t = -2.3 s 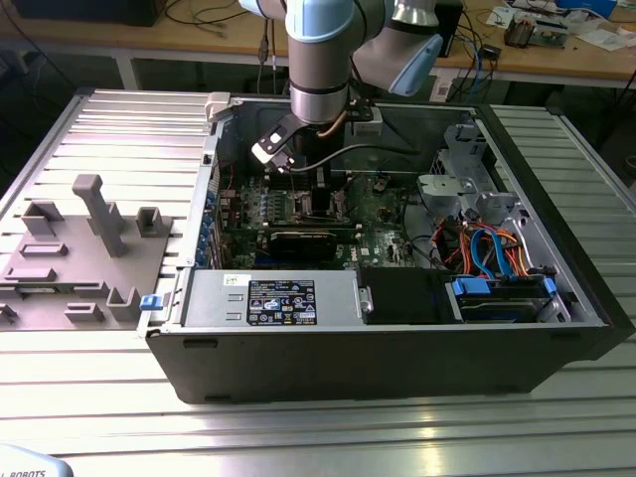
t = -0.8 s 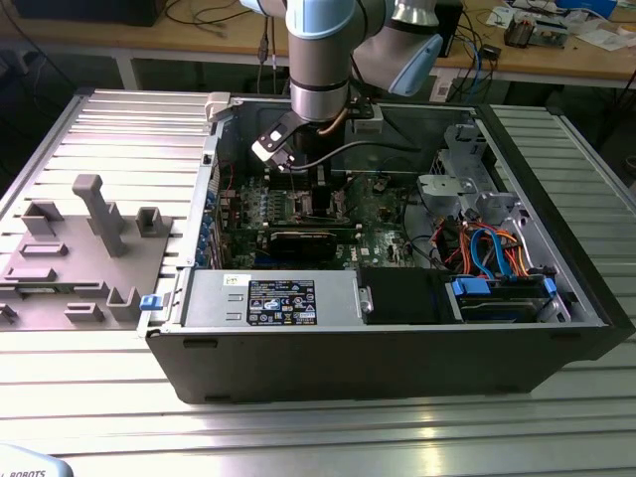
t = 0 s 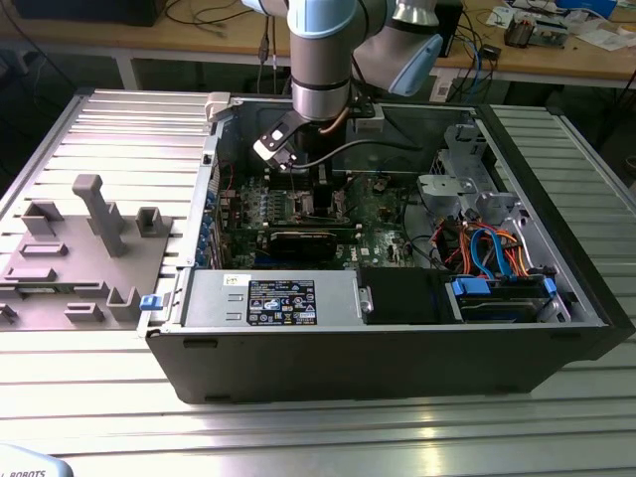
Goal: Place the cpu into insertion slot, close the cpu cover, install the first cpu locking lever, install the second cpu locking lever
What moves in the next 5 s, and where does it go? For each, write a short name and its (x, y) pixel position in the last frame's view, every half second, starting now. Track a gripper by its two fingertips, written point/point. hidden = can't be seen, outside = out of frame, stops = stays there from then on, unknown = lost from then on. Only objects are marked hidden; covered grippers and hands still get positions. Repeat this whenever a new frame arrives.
gripper: (320, 215)/(318, 195) (320, 213)/(318, 193) (320, 211)/(318, 191) (320, 210)/(319, 194) (320, 206)/(319, 201) (320, 205)/(320, 204) (319, 207)/(319, 207) (320, 203)/(320, 202) (323, 193)/(323, 193) (326, 188)/(326, 188) (327, 179)/(327, 179)

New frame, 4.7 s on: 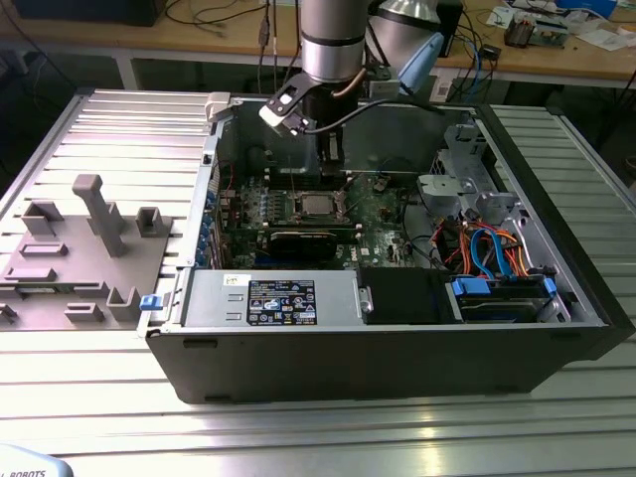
gripper: (327, 184)/(326, 184) (327, 176)/(327, 176) (328, 171)/(328, 171) (328, 171)/(328, 171) (328, 171)/(328, 171) (330, 171)/(330, 171) (340, 171)/(340, 171) (349, 171)/(349, 171) (355, 172)/(355, 171) (362, 173)/(362, 172) (369, 175)/(369, 175)

